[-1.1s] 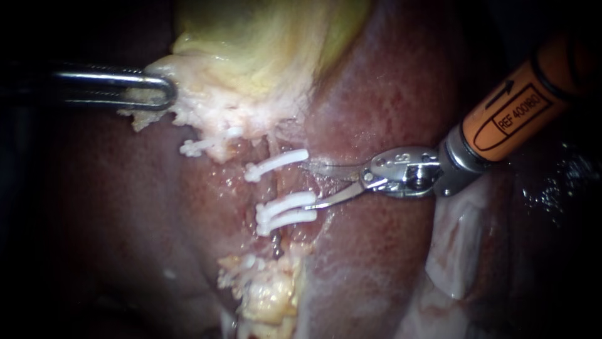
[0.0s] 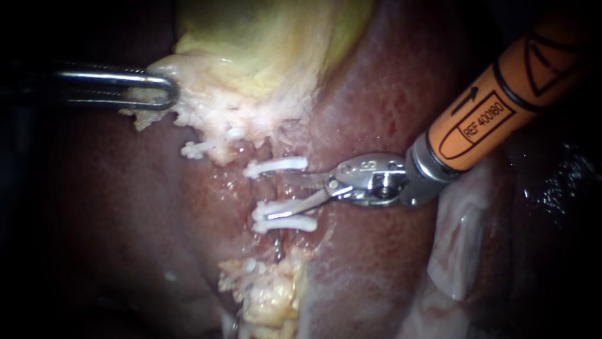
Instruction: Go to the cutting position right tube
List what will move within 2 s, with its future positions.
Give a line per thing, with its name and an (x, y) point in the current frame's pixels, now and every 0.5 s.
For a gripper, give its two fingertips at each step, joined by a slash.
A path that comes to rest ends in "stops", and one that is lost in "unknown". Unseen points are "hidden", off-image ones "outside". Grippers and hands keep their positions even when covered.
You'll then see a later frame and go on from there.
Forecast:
right gripper: (275, 177)/(267, 217) (254, 183)/(250, 224) (237, 183)/(231, 224) (225, 189)/(226, 235) (218, 194)/(222, 243)

